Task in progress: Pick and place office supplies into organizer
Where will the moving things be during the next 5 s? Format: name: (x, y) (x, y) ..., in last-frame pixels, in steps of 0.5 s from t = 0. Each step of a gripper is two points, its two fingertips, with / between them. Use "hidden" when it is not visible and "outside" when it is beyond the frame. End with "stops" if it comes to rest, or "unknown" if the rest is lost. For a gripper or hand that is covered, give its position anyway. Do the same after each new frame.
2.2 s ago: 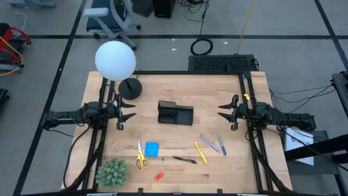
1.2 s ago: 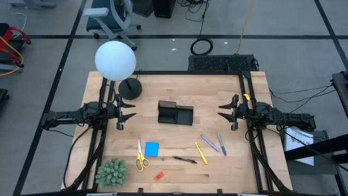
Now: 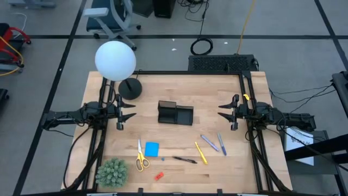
robot's left gripper: (136, 107)/(137, 114) (136, 107)/(137, 114) (136, 107)/(137, 114) (136, 107)/(137, 114) (136, 107)/(137, 114) (136, 107)/(137, 114) (136, 107)/(137, 114) (135, 106)/(136, 113) (128, 100)/(128, 107) (139, 91)/(139, 99) (151, 76)/(156, 83)
robot's right gripper: (217, 114)/(218, 108) (219, 111)/(220, 105) (218, 112)/(218, 107) (221, 110)/(220, 105) (223, 108)/(222, 103) (218, 106)/(217, 100) (217, 104)/(217, 98) (214, 102)/(215, 96) (210, 103)/(211, 97) (209, 102)/(210, 96) (214, 108)/(216, 102)

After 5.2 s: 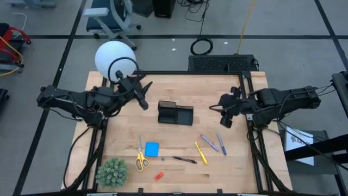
robot's right gripper: (216, 110)/(218, 104) (214, 118)/(216, 113) (214, 125)/(216, 120) (215, 132)/(217, 127) (213, 135)/(216, 130) (208, 135)/(210, 131) (208, 138)/(211, 134) (205, 140)/(208, 135) (203, 141)/(206, 137) stops

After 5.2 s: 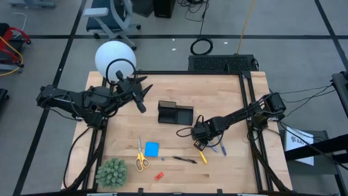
lavender pen: (210, 143) (210, 143) (210, 143) (211, 141) (211, 141) (209, 139) (204, 130) (190, 124) (185, 118) stops
robot's left gripper: (147, 76)/(153, 84) (147, 76)/(153, 84) (147, 76)/(153, 84) (147, 76)/(153, 84) (147, 76)/(153, 84) (147, 76)/(153, 84) (147, 76)/(153, 84) (147, 76)/(153, 84) (155, 93)/(157, 102) (156, 89)/(159, 97) (156, 93)/(159, 100)
robot's right gripper: (204, 141)/(207, 137) (204, 140)/(207, 136) (206, 139)/(208, 136) (206, 138)/(206, 137) (205, 138)/(205, 138) (203, 139)/(203, 138) (194, 133)/(194, 132) (181, 120)/(181, 119) (178, 113)/(178, 112) stops

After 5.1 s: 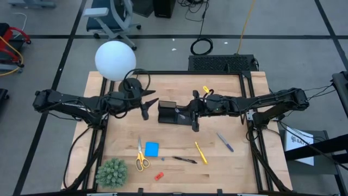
lavender pen: (184, 117) (183, 117) (183, 119) (182, 119) (182, 120) (182, 120) (179, 120) (177, 120) (176, 117) (175, 114) (175, 113)
robot's left gripper: (156, 91)/(159, 98) (161, 101)/(163, 108) (165, 107)/(165, 114) (173, 105)/(173, 115) (177, 110)/(177, 119) (180, 109)/(180, 119) (180, 109)/(180, 119) (180, 110)/(180, 118) (180, 114)/(180, 115) stops

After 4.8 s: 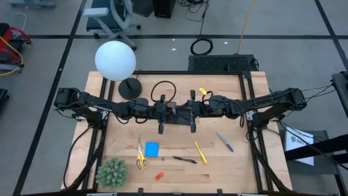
lavender pen: (175, 113) (175, 112) (175, 110) (174, 113) (174, 118) (173, 121) (173, 124) stops
robot's left gripper: (180, 114)/(180, 115) (180, 113)/(180, 115) (180, 113)/(180, 114) (180, 117)/(179, 118) (177, 126)/(177, 126) (175, 129)/(175, 129) (174, 134)/(174, 135) stops
robot's right gripper: (173, 115)/(173, 110) (175, 113)/(175, 106) (182, 113)/(183, 106) (185, 114)/(185, 108) (184, 116)/(184, 113) (180, 120)/(179, 119) (175, 124)/(173, 124) (173, 122)/(172, 121) (171, 121)/(171, 121) (171, 121)/(171, 121) (171, 124)/(171, 123)

